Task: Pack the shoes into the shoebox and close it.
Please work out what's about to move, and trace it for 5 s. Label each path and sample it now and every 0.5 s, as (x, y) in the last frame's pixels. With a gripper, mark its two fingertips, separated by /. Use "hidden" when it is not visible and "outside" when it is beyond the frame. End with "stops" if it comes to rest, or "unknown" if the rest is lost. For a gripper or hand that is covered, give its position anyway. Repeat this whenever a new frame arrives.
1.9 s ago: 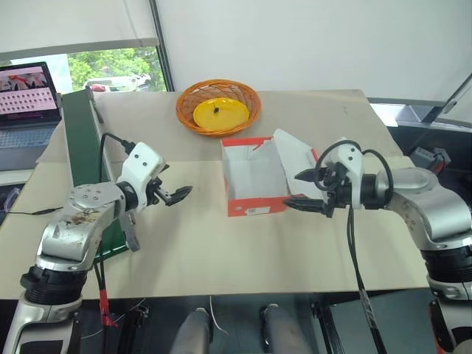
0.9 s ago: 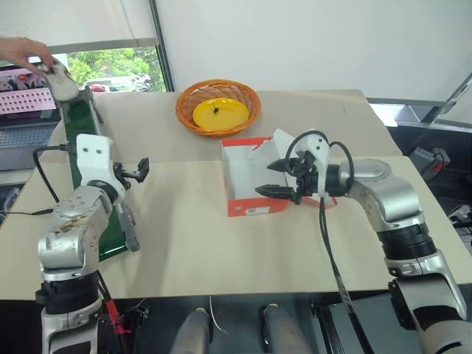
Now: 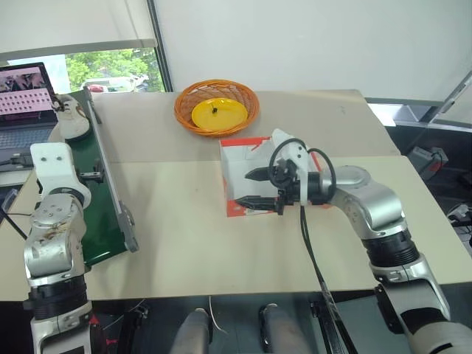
white sneaker with brown logo: (72, 118) (74, 137) (77, 164) (86, 176) (176, 129) (234, 102) (221, 118) (201, 131) (215, 122) (251, 119) (257, 144)
green conveyor belt: (93, 177) (93, 177) (93, 177) (94, 177) (113, 169) (124, 164) (124, 164) (124, 164) (124, 164) (120, 166) (119, 167)
left gripper: (98, 159)/(63, 156) (68, 167)/(35, 165) (74, 156)/(48, 160) (101, 181)/(80, 175) (179, 135)/(164, 135) (229, 107)/(218, 111) (217, 124)/(206, 125) (197, 139)/(183, 132) (197, 137)/(183, 128) (183, 146)/(158, 127) (199, 180)/(176, 155)
right gripper: (235, 201)/(244, 176) (226, 191)/(235, 164) (229, 191)/(238, 164) (235, 187)/(244, 160) (236, 138)/(248, 127) (239, 109)/(251, 109) (228, 128)/(238, 127) (210, 143)/(220, 141) (225, 134)/(235, 132) (260, 127)/(269, 124) (265, 146)/(273, 140)

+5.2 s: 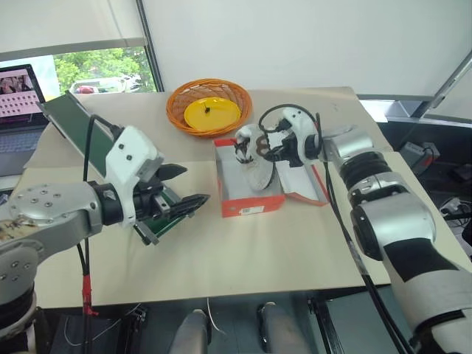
white sneaker with brown logo: (256, 156) (265, 166) (270, 166) stops
white sneaker with brown logo: hidden hidden hidden hidden hidden hidden (69, 101) (83, 114) (97, 128) (113, 145) (128, 152)
red shoebox with hinged lid: (264, 176) (270, 172) stops
left gripper: (209, 195)/(187, 169) (220, 196)/(193, 174) (222, 196)/(194, 176) (220, 194)/(191, 174) (205, 184)/(177, 165) (170, 155)/(138, 143) (135, 125)/(100, 121) (140, 136)/(109, 134) (148, 149)/(120, 147) (142, 151)/(114, 153) (145, 151)/(124, 156)
right gripper: (263, 156)/(271, 148) (274, 165)/(278, 153) (273, 158)/(280, 143) (262, 145)/(276, 130) (248, 137)/(264, 123) (237, 146)/(250, 128) (226, 155)/(236, 133) (228, 168)/(238, 145) (232, 180)/(242, 157) (236, 181)/(247, 157) (240, 179)/(251, 156)

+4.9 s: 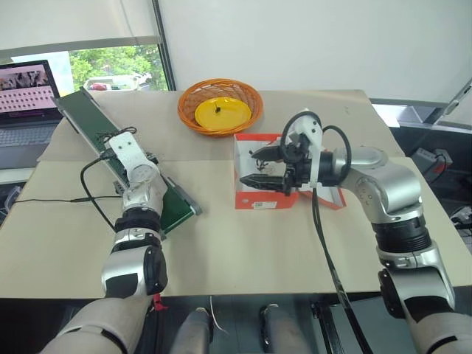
white sneaker with brown logo: (127, 152) (177, 128) (238, 97) (249, 106) (258, 117) (264, 142) (252, 166) (250, 174) (251, 178) stops
left gripper: (147, 153)/(122, 156) (197, 129)/(172, 134) (263, 101)/(233, 108) (273, 119)/(245, 119) (263, 125)/(230, 122) (210, 101)/(177, 97) (217, 114)/(182, 107) (221, 144)/(186, 126) (216, 191)/(192, 164) (225, 199)/(211, 165) (229, 186)/(217, 151)
right gripper: (240, 179)/(251, 156) (249, 136)/(258, 130) (259, 81)/(267, 97) (259, 86)/(266, 99) (262, 94)/(268, 104) (266, 121)/(273, 121) (249, 150)/(258, 146) (243, 156)/(257, 143) (271, 126)/(293, 111) (294, 209)/(305, 207) (312, 208)/(317, 212)

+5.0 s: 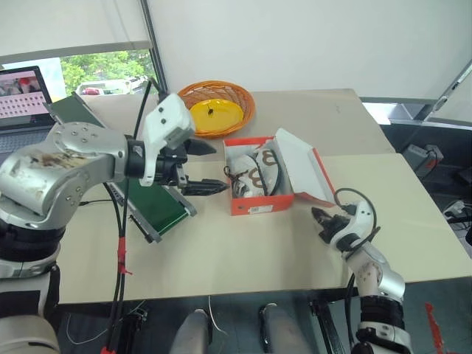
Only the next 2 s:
red shoebox with hinged lid: (270, 174) (277, 165) (271, 162) (260, 169) (250, 175)
left gripper: (229, 186)/(217, 151) (227, 185)/(216, 151) (226, 186)/(214, 152) (226, 188)/(211, 154) (225, 189)/(208, 156)
right gripper: (312, 208)/(317, 212) (324, 176)/(329, 176) (312, 165)/(313, 160) (283, 178)/(276, 166) (259, 187)/(246, 170)

